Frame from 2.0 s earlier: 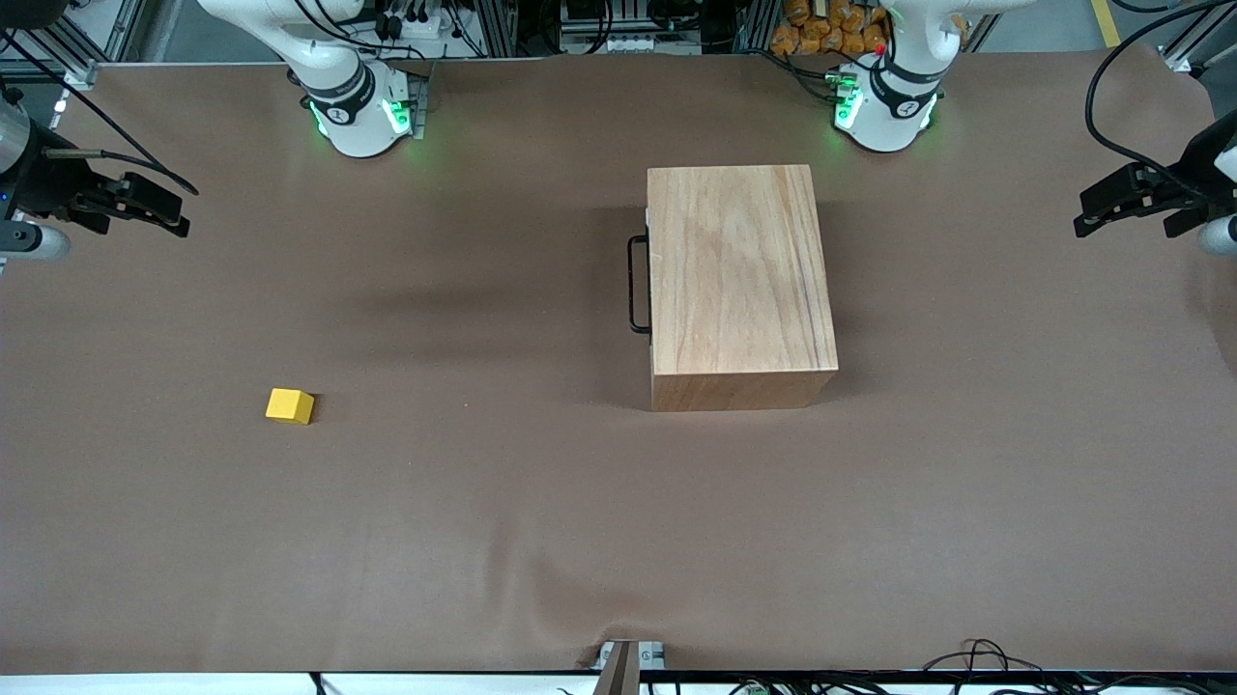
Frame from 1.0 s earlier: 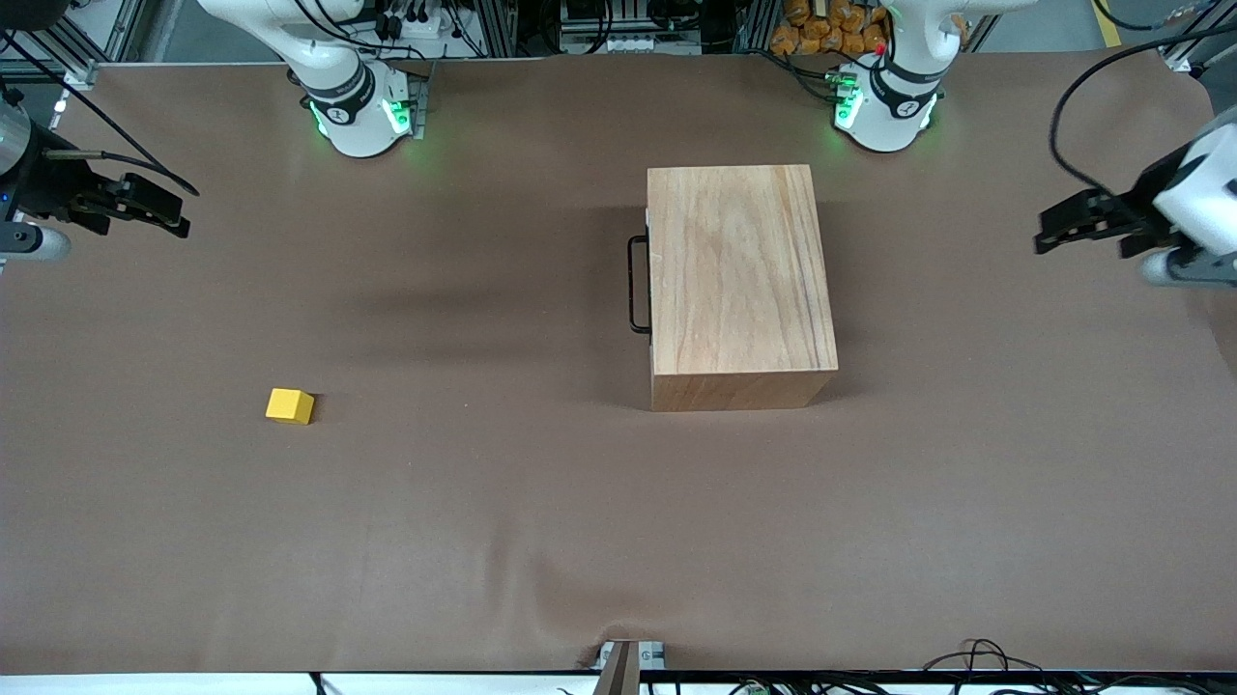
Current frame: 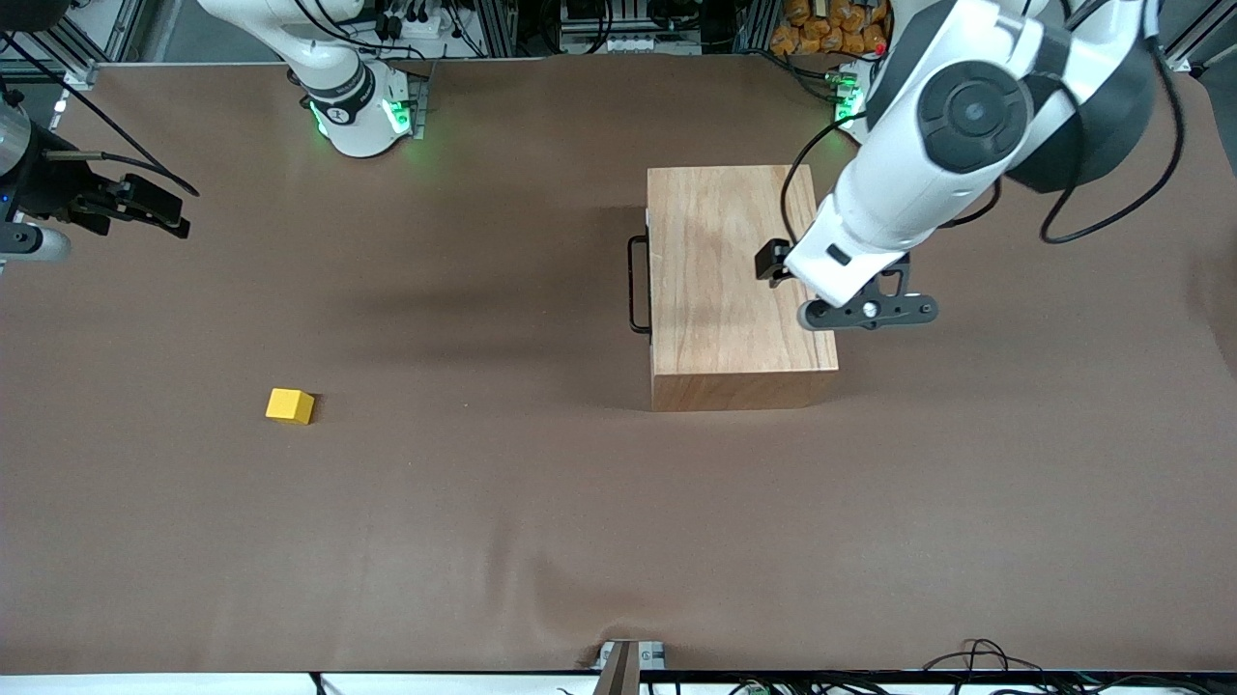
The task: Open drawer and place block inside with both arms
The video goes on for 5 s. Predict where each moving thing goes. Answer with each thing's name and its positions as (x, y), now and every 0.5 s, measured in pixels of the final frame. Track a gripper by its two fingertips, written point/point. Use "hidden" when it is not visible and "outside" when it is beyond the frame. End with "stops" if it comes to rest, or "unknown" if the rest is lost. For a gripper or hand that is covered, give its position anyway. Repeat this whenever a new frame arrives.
wooden drawer with black handle: (727, 284) (727, 284) (727, 284) (727, 284) (727, 284) (727, 284) (727, 284) (727, 284) (727, 284) (713, 284) (699, 284)
robot's left gripper: (773, 281)/(845, 277) (738, 311)/(807, 304) (662, 281)/(730, 274) (593, 274)/(656, 268) (564, 265)/(622, 260) (574, 276)/(630, 270) (582, 284)/(636, 278) (581, 282)/(634, 277) (577, 279)/(629, 274) (562, 276)/(614, 273) (543, 273)/(596, 273)

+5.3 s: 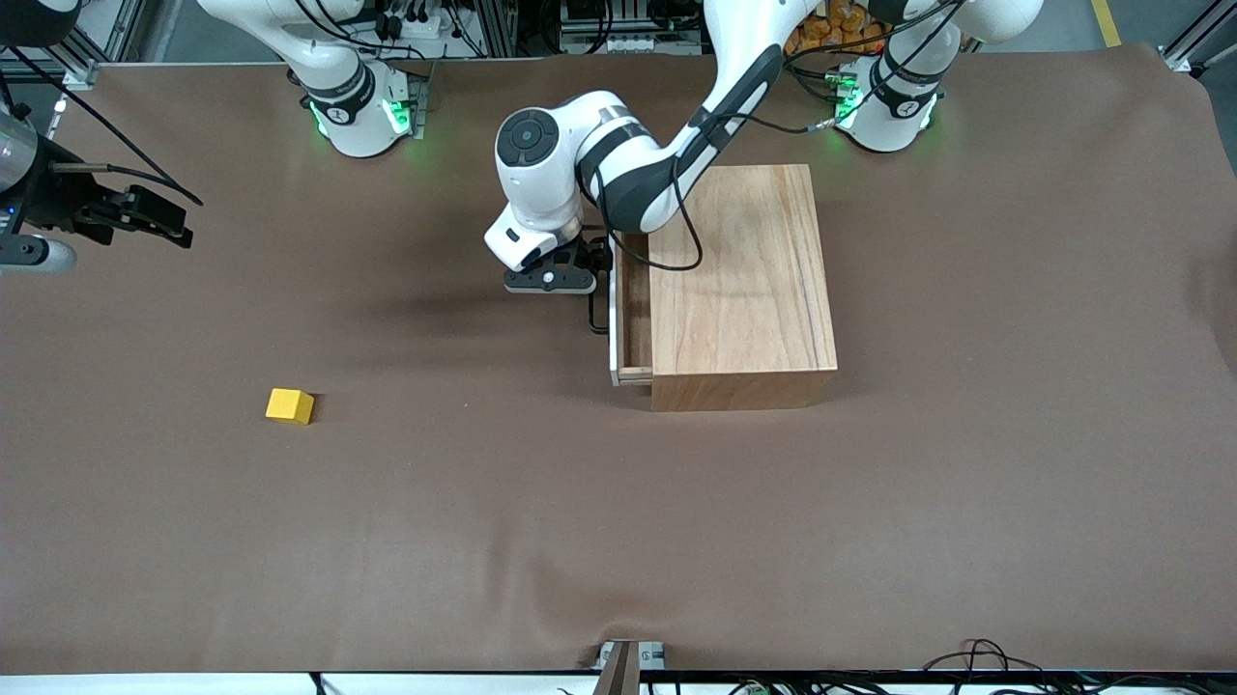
wooden drawer with black handle: (692, 284) (684, 284) (668, 284) (652, 284) (636, 284) stops
robot's left gripper: (538, 274)/(591, 274) (532, 273)/(584, 274) (514, 267)/(567, 271) (500, 259)/(553, 265) (467, 234)/(520, 246) (452, 220)/(506, 233) (492, 226)/(555, 235) (600, 297)/(670, 295) (737, 351)/(810, 348) (861, 376)/(934, 374) (979, 347)/(1055, 351)
robot's right gripper: (114, 238)/(187, 240) (114, 238)/(187, 240) (117, 252)/(189, 255) (124, 297)/(193, 299) (136, 347)/(200, 348) (176, 382)/(233, 384) (206, 398)/(260, 399) (229, 406)/(279, 408) (248, 407)/(296, 412) (261, 406)/(298, 410) (261, 407)/(290, 409)

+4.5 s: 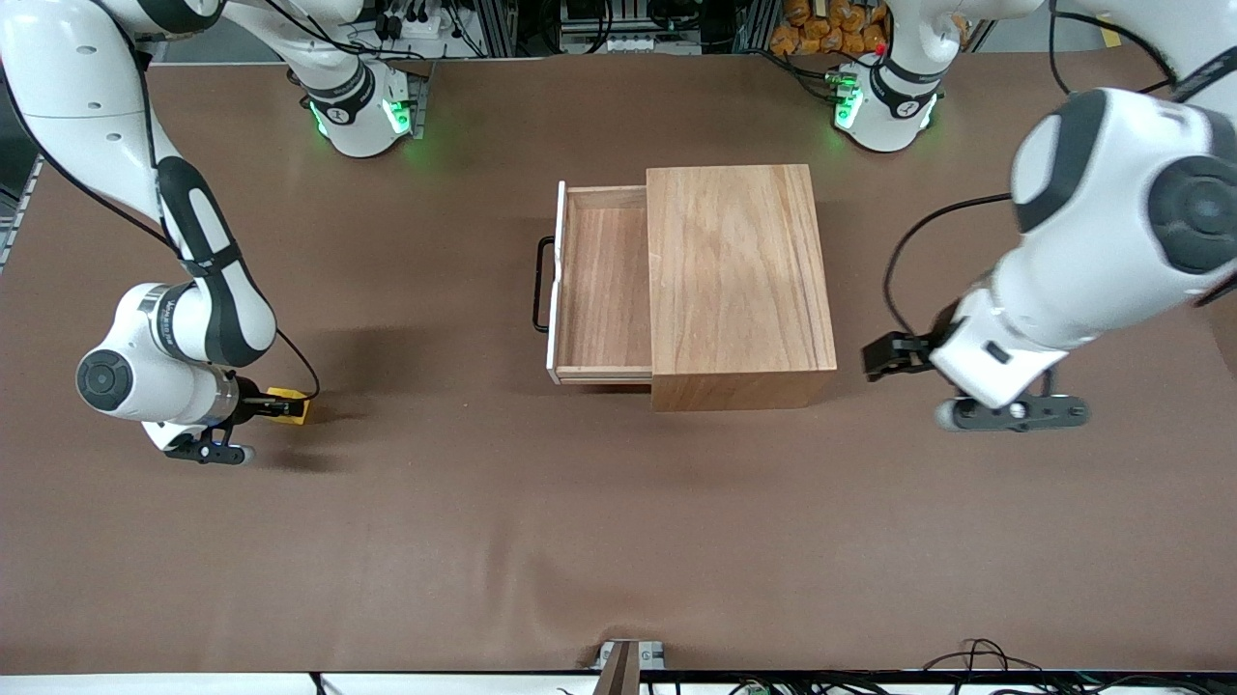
yellow block: (286, 405) (267, 400) (297, 381) (365, 350) (478, 321) (544, 309) (586, 307) (601, 307) stops
robot's left gripper: (870, 375)/(943, 373) (985, 343)/(1061, 347) (1066, 278)/(1146, 279) (1075, 214)/(1155, 214) (1107, 230)/(1193, 225) stops
robot's right gripper: (263, 406)/(297, 409) (259, 407)/(288, 408) (240, 383)/(274, 382) (347, 349)/(381, 346) (462, 318)/(496, 320) (528, 307)/(562, 307) (574, 306)/(607, 303) (589, 305)/(633, 302) (537, 306)/(596, 305) (342, 312)/(407, 315) (139, 281)/(208, 272)

